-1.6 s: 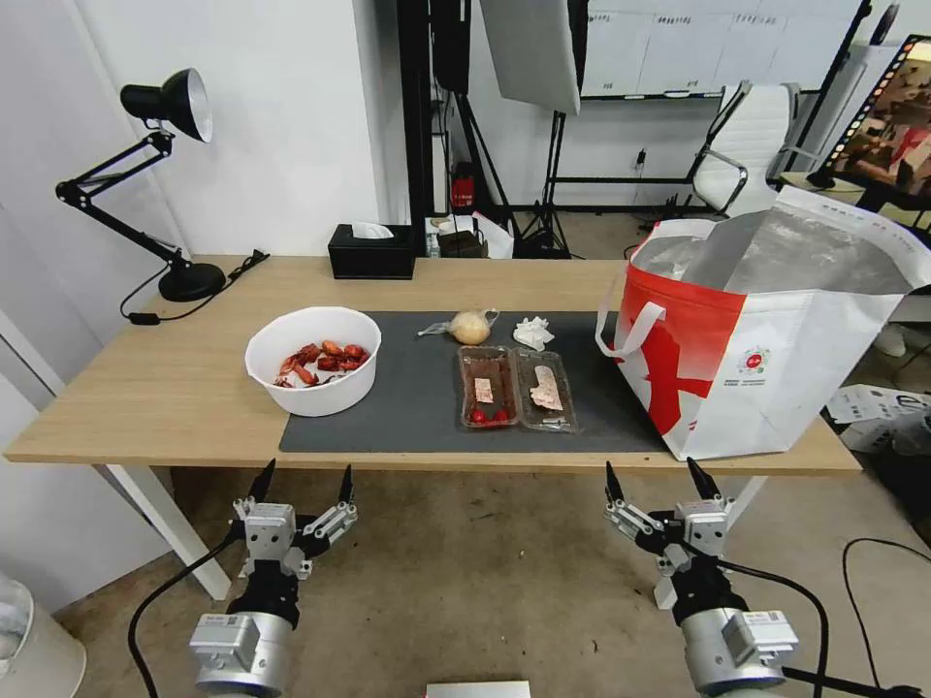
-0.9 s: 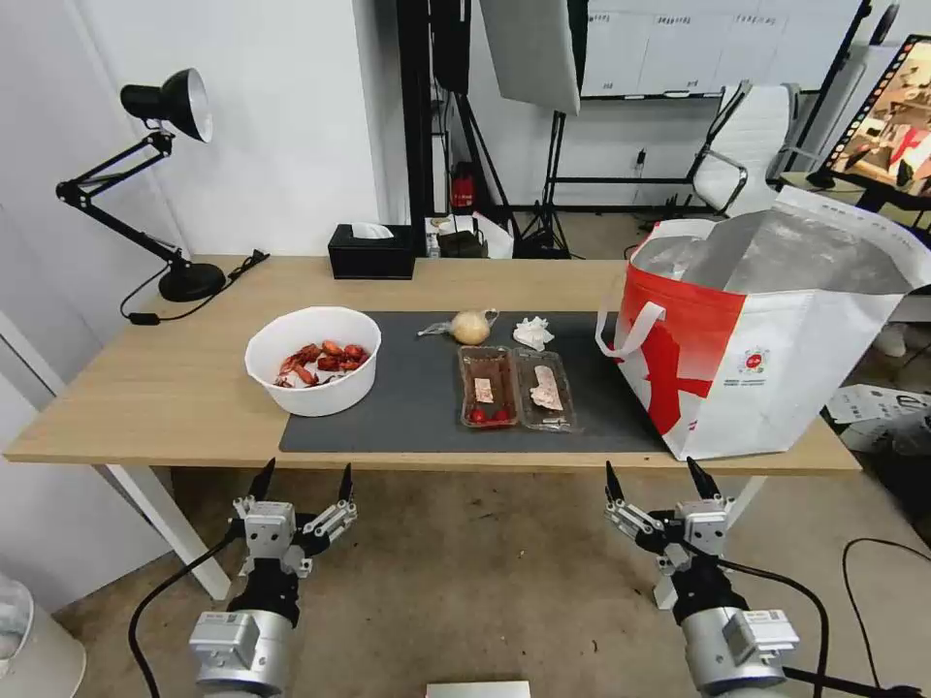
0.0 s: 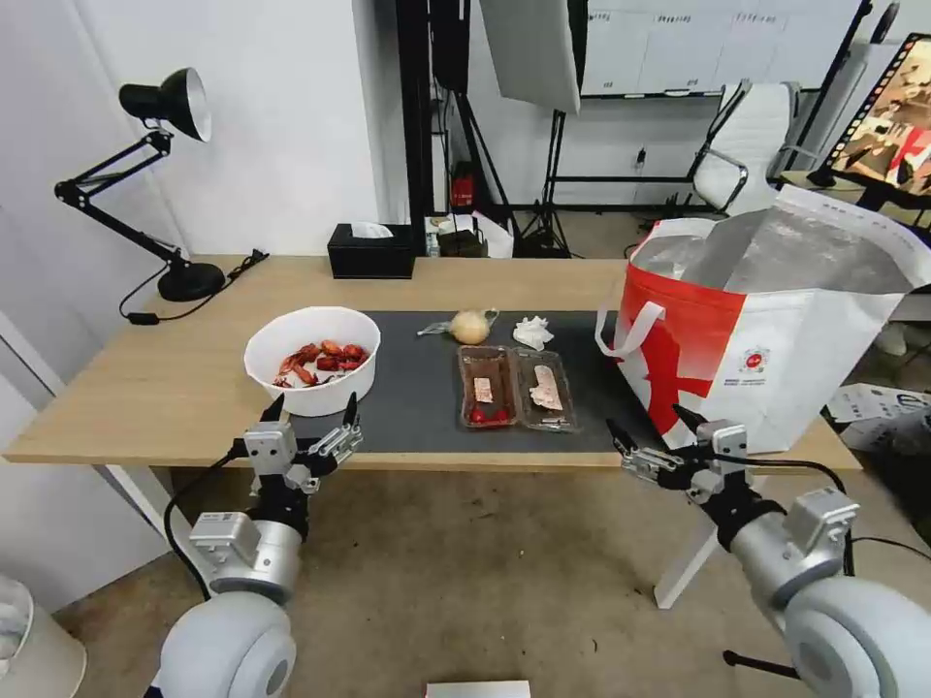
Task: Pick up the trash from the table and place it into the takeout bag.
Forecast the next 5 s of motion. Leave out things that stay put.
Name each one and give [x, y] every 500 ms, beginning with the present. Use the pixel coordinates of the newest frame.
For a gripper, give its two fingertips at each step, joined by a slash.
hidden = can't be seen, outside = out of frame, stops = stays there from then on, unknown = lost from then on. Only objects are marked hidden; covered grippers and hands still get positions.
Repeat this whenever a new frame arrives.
robot's left gripper: [280, 398]/[354, 394] [284, 407]/[358, 403] [289, 405]/[364, 402] [287, 405]/[361, 403] [285, 411]/[358, 407] [282, 415]/[356, 412] [288, 414]/[360, 411] [287, 414]/[359, 411] stops
robot's right gripper: [680, 408]/[613, 422] [674, 411]/[608, 425] [656, 418]/[598, 417] [586, 437]/[548, 408] [534, 443]/[503, 405] [520, 437]/[493, 394] [525, 434]/[499, 389] [526, 439]/[501, 393] [537, 436]/[511, 391] [557, 433]/[531, 388] [565, 376]/[530, 344]

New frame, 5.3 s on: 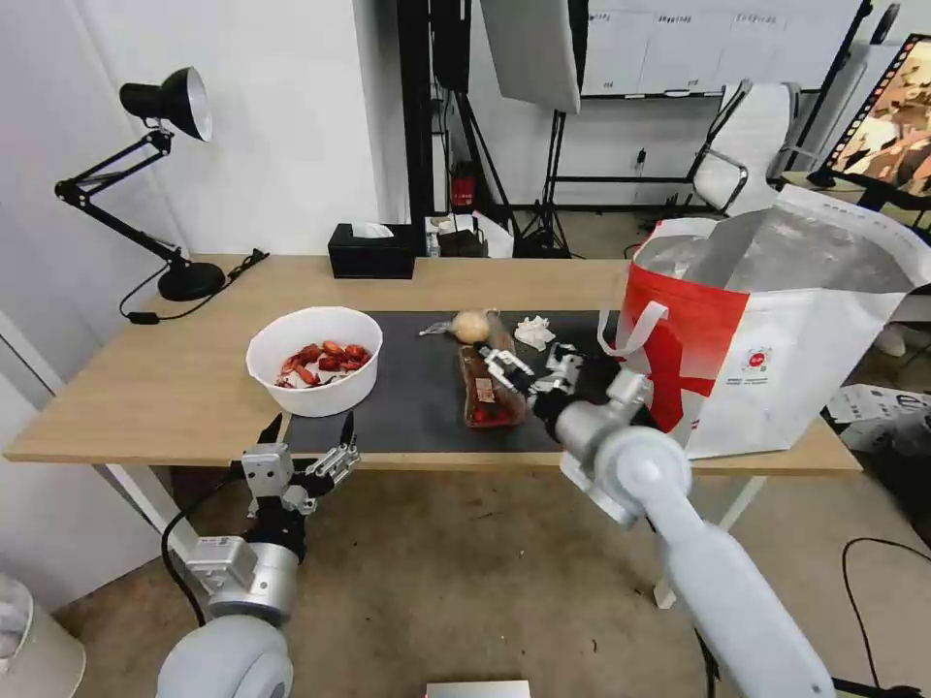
robot's left gripper: [278, 419]/[352, 414] [272, 418]/[346, 413] [277, 412]/[350, 407] [351, 414]/[404, 398] [397, 393]/[434, 370] [436, 385]/[472, 361] [451, 380]/[487, 356] [455, 379]/[492, 354] [447, 393]/[486, 369] [461, 397]/[498, 376] [472, 388]/[485, 380]
robot's right gripper: [517, 372]/[482, 341] [498, 377]/[467, 340] [510, 308]/[478, 311] [480, 347]/[479, 348] [470, 353]/[470, 353] [486, 350]/[485, 351] [491, 358]/[491, 358] stops

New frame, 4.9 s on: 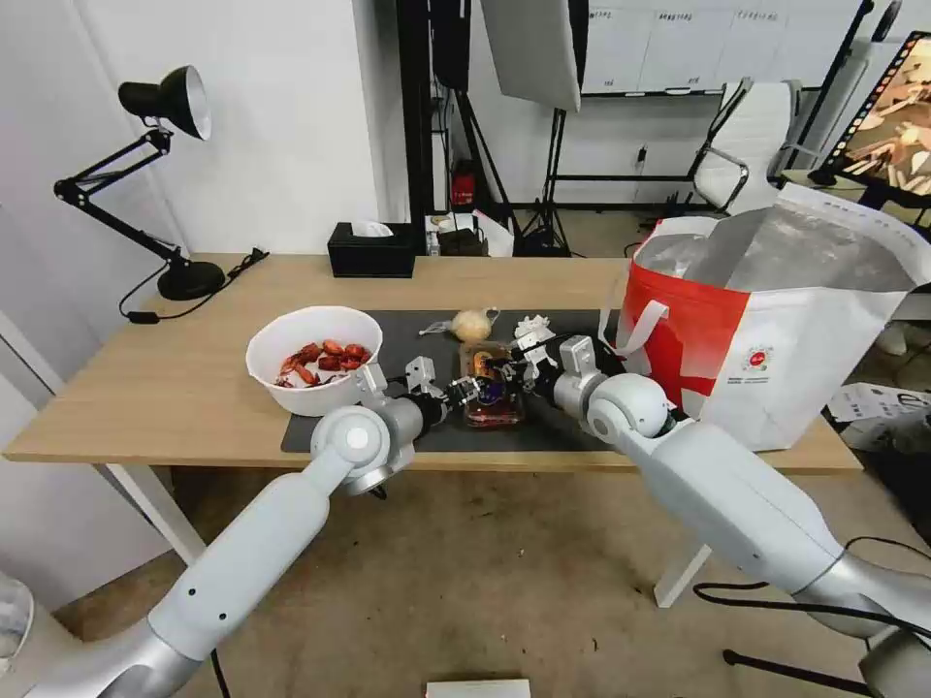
clear plastic clamshell food box: [492, 384] [492, 381] [500, 266] [546, 168] [714, 155] [748, 217] hidden hidden hidden hidden hidden
robot's left gripper: [470, 389]/[488, 379] [476, 383]/[476, 383] [468, 310]/[468, 310] [530, 144]/[531, 144] [703, 168]/[703, 169] [713, 223]/[714, 224] [715, 201]/[748, 230] [470, 244]/[529, 283] [301, 380]/[371, 397] [294, 431]/[362, 444] [294, 432]/[363, 445]
robot's right gripper: [490, 362]/[490, 362] [489, 358]/[488, 358] [587, 321]/[561, 324] [603, 395]/[548, 415] [596, 413]/[539, 436] [596, 417]/[538, 440] [620, 407]/[561, 427] [661, 398]/[594, 412] [693, 421]/[621, 429] [675, 471]/[606, 481] [667, 477]/[599, 487]

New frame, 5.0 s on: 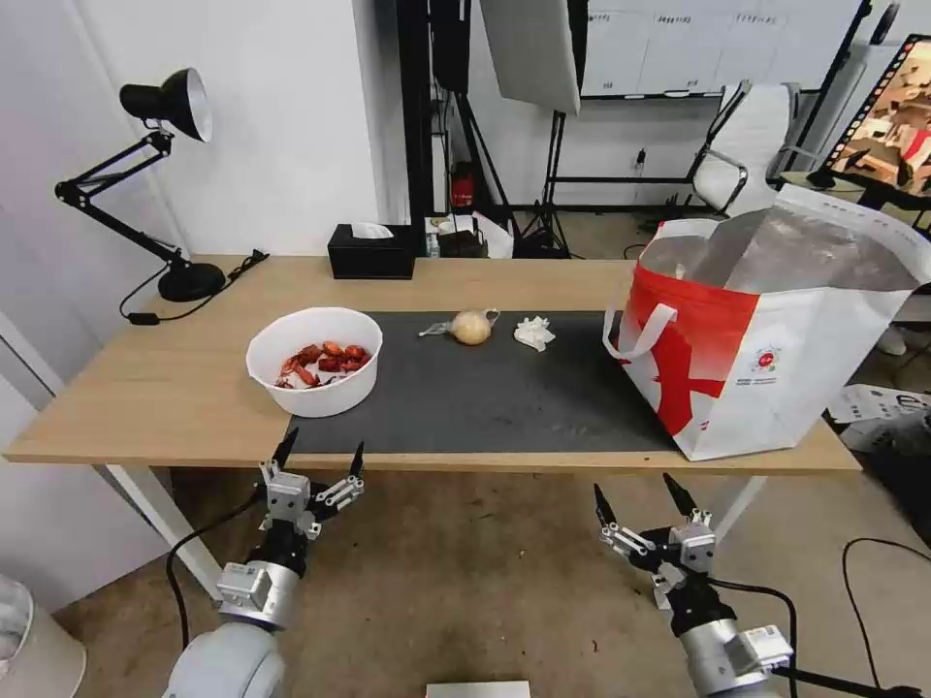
crumpled white tissue: [534, 333] [534, 333] [534, 333] hidden hidden [534, 333] [534, 333] [536, 331] [545, 320] [577, 257] [642, 184]
robot's right gripper: [667, 477]/[599, 487] [641, 463]/[577, 475] [574, 349]/[518, 364] [557, 302]/[505, 304] [567, 316]/[517, 316] [567, 323]/[517, 324] [556, 329]/[509, 330] [543, 332]/[521, 332] [537, 337]/[537, 337] [542, 282]/[542, 282] [621, 176]/[621, 176]

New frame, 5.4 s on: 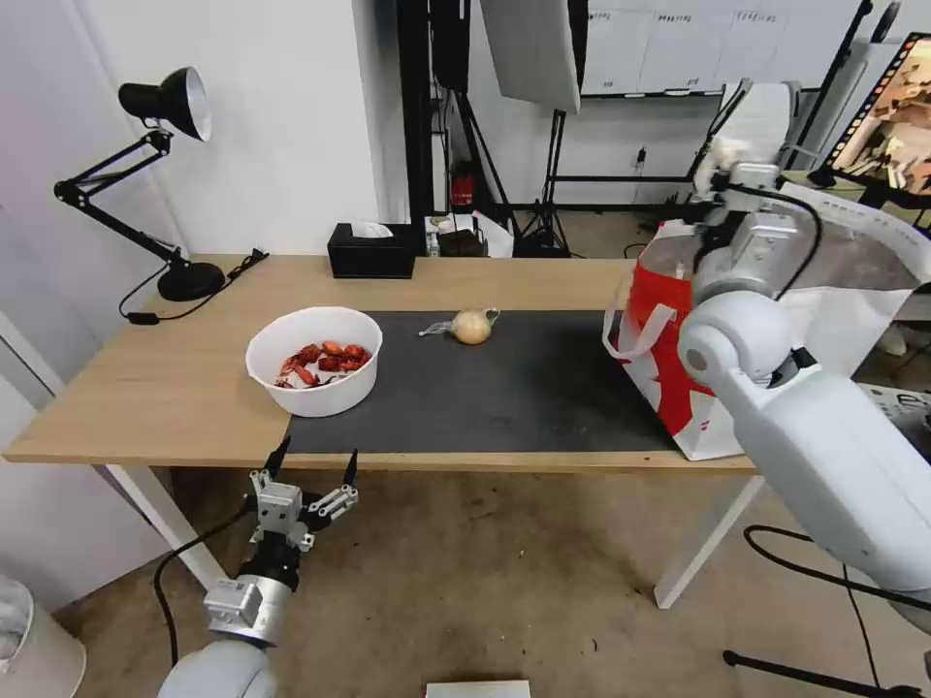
crumpled white tissue: [724, 154] [746, 178] [767, 202] [755, 224] hidden hidden hidden hidden hidden hidden hidden
robot's left gripper: [286, 440]/[356, 452] [293, 438]/[364, 452] [299, 436]/[369, 452] [300, 437]/[370, 453] [304, 438]/[374, 454] [297, 432]/[368, 447] [280, 434]/[353, 446] [284, 443]/[356, 455] stops
robot's right gripper: [705, 159]/[705, 159] [778, 189]/[763, 186] [786, 217]/[726, 209] [793, 184]/[711, 221] [793, 199]/[729, 258] [702, 227]/[631, 230] [658, 382]/[591, 388] [649, 450]/[583, 456] [646, 455]/[581, 461] [644, 457]/[580, 463] [621, 432]/[561, 443]

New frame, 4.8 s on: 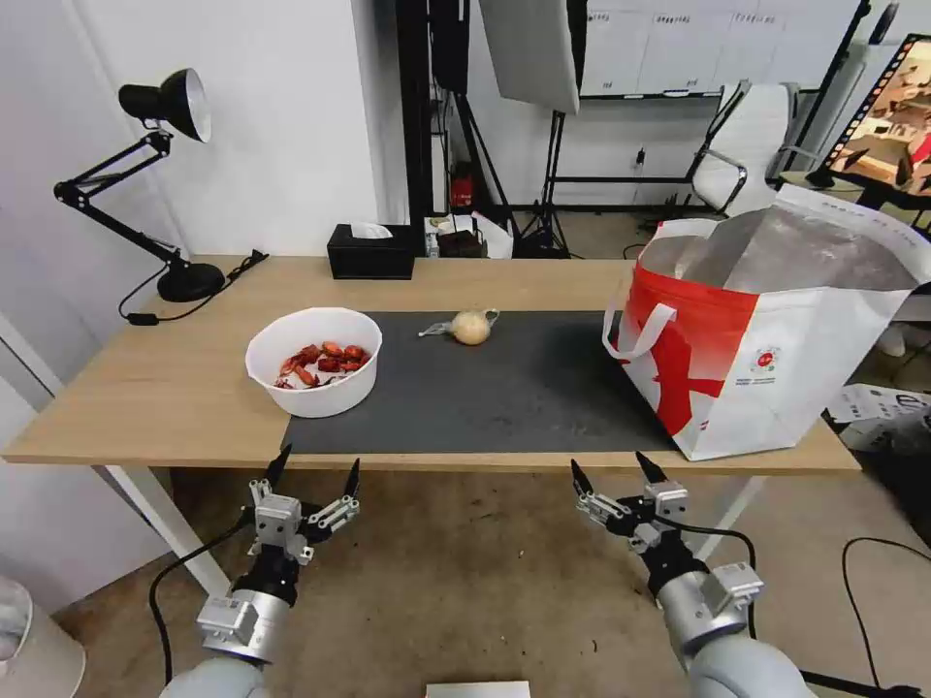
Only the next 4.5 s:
round tan food in plastic wrap: [467, 327] [467, 327] [467, 327] [467, 327] [488, 317] [591, 271] [695, 226] hidden hidden hidden
robot's left gripper: [287, 449]/[358, 462] [289, 444]/[360, 458] [277, 451]/[348, 462] [268, 454]/[340, 464] [271, 454]/[343, 465] [271, 456]/[344, 467] [282, 459]/[354, 471] [286, 457]/[358, 470] [288, 449]/[359, 463] [256, 452]/[333, 461]
robot's right gripper: [638, 455]/[575, 463] [567, 360]/[516, 372] [495, 306]/[448, 315] [490, 321]/[445, 332] [486, 320]/[459, 326] [528, 242]/[523, 243] [727, 208]/[720, 209] [766, 231]/[714, 236] [781, 229]/[696, 234] [617, 295]/[557, 312]

